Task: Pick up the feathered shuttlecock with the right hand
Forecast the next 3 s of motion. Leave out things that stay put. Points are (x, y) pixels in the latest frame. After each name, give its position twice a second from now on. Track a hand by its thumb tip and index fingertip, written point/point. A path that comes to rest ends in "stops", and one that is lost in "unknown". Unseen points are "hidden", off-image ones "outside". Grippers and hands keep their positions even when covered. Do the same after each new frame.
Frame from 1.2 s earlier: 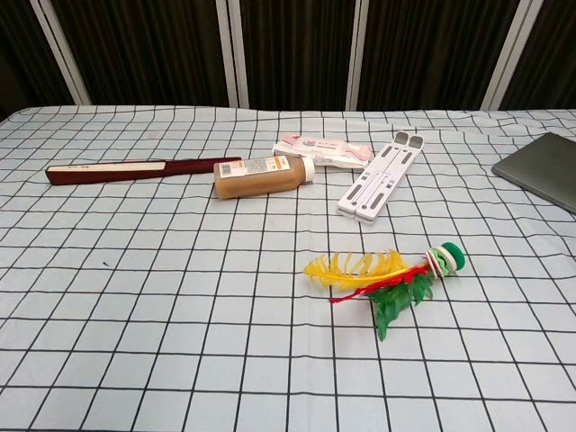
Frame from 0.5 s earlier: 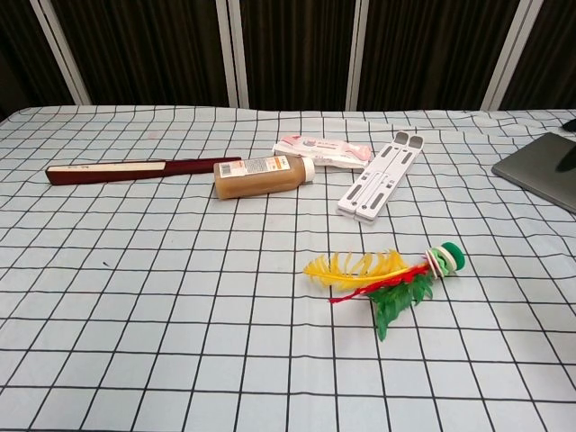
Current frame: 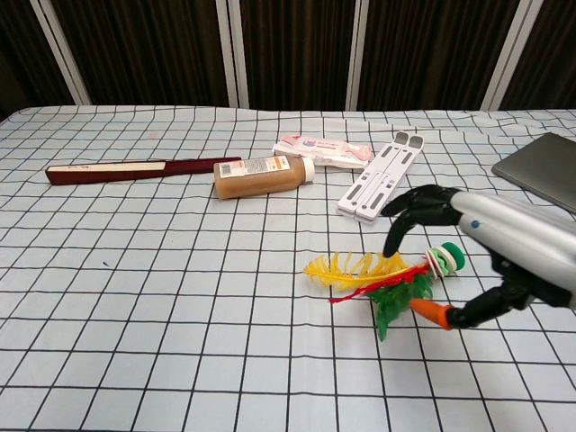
colorful feathered shuttlecock: (392, 279) (392, 279) (392, 279) (390, 281) (408, 247) (443, 214) (475, 200)
right robot hand: (411, 303)/(387, 256) (347, 324)/(334, 289) (338, 313)/(333, 294) (337, 295)/(336, 289) (378, 215)/(378, 212) (457, 149)/(451, 130) (527, 125)/(511, 85)

